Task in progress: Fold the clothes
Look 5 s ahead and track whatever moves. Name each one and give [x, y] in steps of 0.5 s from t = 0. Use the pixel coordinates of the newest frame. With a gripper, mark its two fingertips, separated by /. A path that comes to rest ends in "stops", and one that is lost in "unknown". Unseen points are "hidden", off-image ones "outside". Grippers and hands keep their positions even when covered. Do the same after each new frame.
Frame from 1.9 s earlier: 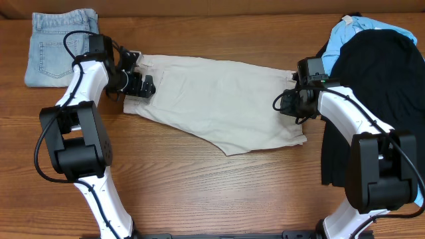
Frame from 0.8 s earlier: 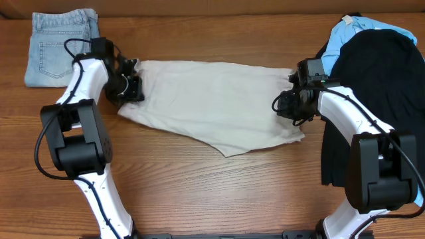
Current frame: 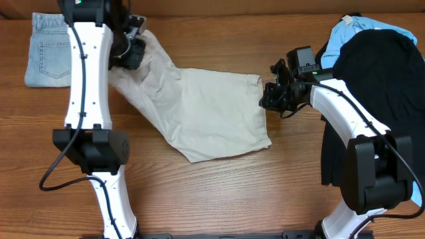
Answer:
beige shorts: [198, 104] [208, 101] [218, 105] [229, 109] [233, 110] [233, 110] [233, 109] [224, 102] [185, 80] [133, 60] [77, 52]
robot's left gripper: [135, 64]/[136, 65] [165, 57]/[166, 57] [210, 65]/[211, 66] [225, 83]/[243, 91] [219, 86]/[246, 101] [244, 127]/[257, 154] [242, 122]/[253, 149] [244, 132]/[244, 134] [191, 89]/[193, 90] [125, 32]/[127, 32] [46, 31]/[49, 31]
robot's right gripper: [261, 104]/[261, 104] [262, 108]/[262, 108] [264, 110]/[264, 110] [287, 70]/[293, 72] [321, 55]/[336, 62] [323, 56]/[340, 64] [324, 58]/[342, 67] stops

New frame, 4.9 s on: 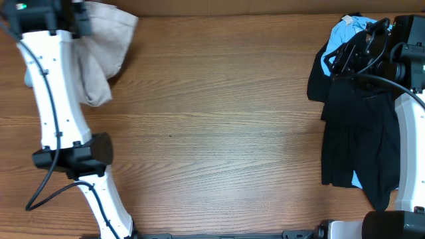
beige shorts: [93, 50] [32, 56] [4, 50] [6, 67] [42, 62] [65, 59] [66, 60] [66, 60] [66, 58] [65, 58] [63, 54]
robot's left gripper: [64, 28]/[67, 28] outside/[1, 34] outside outside [22, 32]/[24, 31] [46, 25]/[81, 17] [58, 35]/[94, 35] [100, 67]/[126, 73] [98, 66]/[112, 69] [106, 68]/[106, 68] [84, 45]/[84, 45]
robot's right gripper: [325, 60]/[343, 69] [324, 63]/[342, 72] [326, 66]/[343, 75] stops

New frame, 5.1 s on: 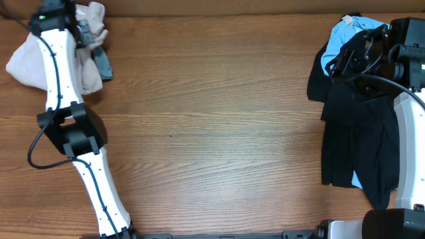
robot's left gripper: [77, 41]/[77, 41] [92, 48]/[94, 48] [86, 53]/[117, 50] [41, 16]/[86, 11] [45, 19]/[90, 14] stops
robot's right gripper: [326, 67]/[344, 77] [326, 67]/[344, 77] [325, 68]/[345, 78] [338, 65]/[374, 80] [369, 109]/[418, 123] [370, 109]/[418, 123] [333, 96]/[373, 96] [294, 134]/[327, 128] [292, 139]/[324, 132] stops

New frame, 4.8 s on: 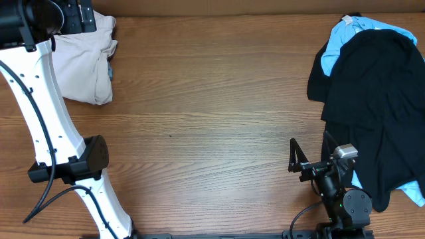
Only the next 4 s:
robot's left gripper: [46, 19]/[90, 14] [51, 12]/[105, 13] [16, 75]/[88, 78] [82, 98]/[129, 99] [113, 132]/[149, 133] [115, 141]/[150, 141] stops

